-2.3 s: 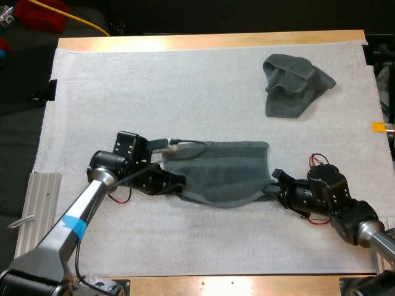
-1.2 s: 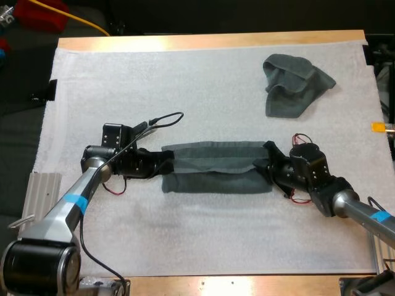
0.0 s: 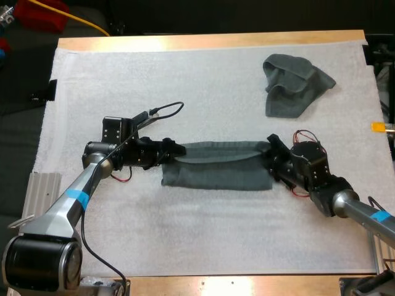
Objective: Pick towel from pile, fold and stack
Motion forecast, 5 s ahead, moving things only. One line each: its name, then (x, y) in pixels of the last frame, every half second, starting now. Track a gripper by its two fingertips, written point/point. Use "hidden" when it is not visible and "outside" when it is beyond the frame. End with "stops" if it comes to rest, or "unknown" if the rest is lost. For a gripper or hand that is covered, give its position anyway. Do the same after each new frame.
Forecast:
robot's left gripper: (171, 156)/(186, 144) (171, 135)/(185, 129) (166, 145)/(181, 143) (156, 167)/(173, 169) (152, 172)/(169, 177) (154, 173)/(171, 178) (154, 173)/(171, 178) (154, 173)/(171, 178) (154, 174)/(171, 178) (154, 177)/(171, 181) (154, 179)/(171, 183)
robot's right gripper: (260, 144)/(272, 156) (250, 132)/(271, 137) (257, 149)/(281, 150) (269, 173)/(296, 172) (277, 166)/(307, 162) (293, 162)/(320, 162) (282, 167)/(304, 168) (272, 160)/(292, 166) (248, 163)/(269, 168) (240, 170)/(256, 173) (249, 180)/(250, 180)

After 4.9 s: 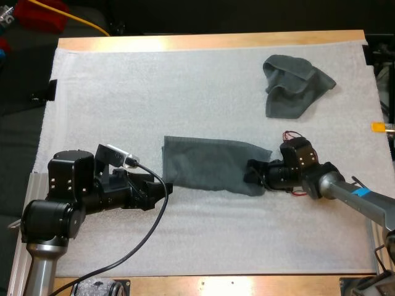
dark gray towel: (216, 165) (220, 166) (244, 171) (257, 173) (245, 173) (239, 172) (237, 172) (233, 173) stops
robot's right gripper: (248, 179)/(251, 179) (256, 174)/(257, 174) (283, 179)/(283, 179) (298, 172)/(299, 171) (252, 175)/(253, 175) (236, 173)/(236, 173) (229, 177)/(231, 176) (211, 179)/(228, 177) (203, 189)/(221, 186) (206, 178)/(224, 172) (231, 184)/(258, 167)

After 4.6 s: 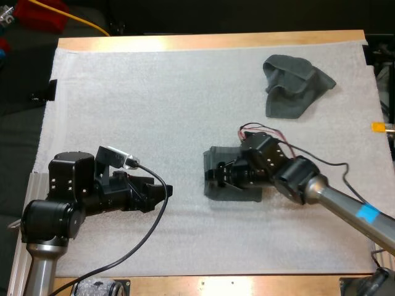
dark gray towel: (233, 173) (233, 173) (233, 173) (233, 173) (233, 173) (233, 173) (233, 173) (233, 173) (236, 174) (244, 173) (229, 176)
robot's left gripper: (154, 183)/(171, 186) (154, 183)/(171, 186) (155, 181)/(171, 184) (155, 166)/(172, 166) (171, 163)/(190, 159) (188, 165)/(208, 159) (195, 174)/(213, 164) (205, 180)/(224, 171) (226, 186)/(244, 176) (241, 183)/(243, 182) (220, 183)/(221, 182)
robot's right gripper: (210, 176)/(229, 169) (235, 184)/(263, 166) (254, 182)/(284, 162) (257, 181)/(287, 161) stops

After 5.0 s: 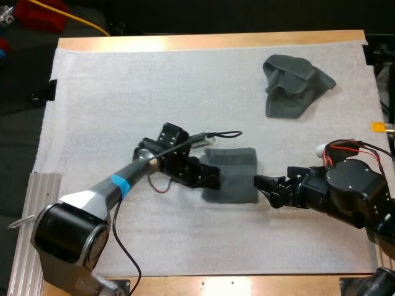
dark gray towel: (229, 176) (182, 174) (138, 167) (111, 170) (101, 171) (98, 173) stops
robot's left gripper: (220, 183)/(221, 182) (167, 178)/(167, 178) (120, 168)/(121, 168) (97, 169)/(98, 169) (82, 173)/(88, 172) (67, 163)/(96, 158) (94, 152)/(121, 146) (98, 148)/(127, 145) (92, 159)/(122, 158) (81, 175)/(115, 177) (62, 218)/(102, 228)
robot's right gripper: (256, 182)/(287, 163) (256, 182)/(287, 163) (256, 182)/(287, 163) (255, 183)/(286, 164) (255, 183)/(285, 164) (255, 183)/(285, 164) (255, 184)/(285, 164) (282, 171)/(316, 154) (329, 160)/(368, 150) (371, 165)/outside (388, 208)/outside

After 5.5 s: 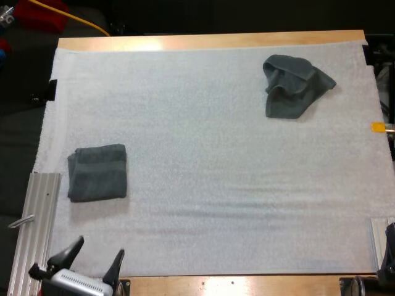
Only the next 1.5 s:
robot's left gripper: (83, 246)/(119, 255) (95, 223)/(127, 230) (98, 218)/(129, 226) (103, 219)/(134, 229)
robot's right gripper: (389, 229)/outside (366, 211)/outside (363, 212)/outside (359, 213)/outside

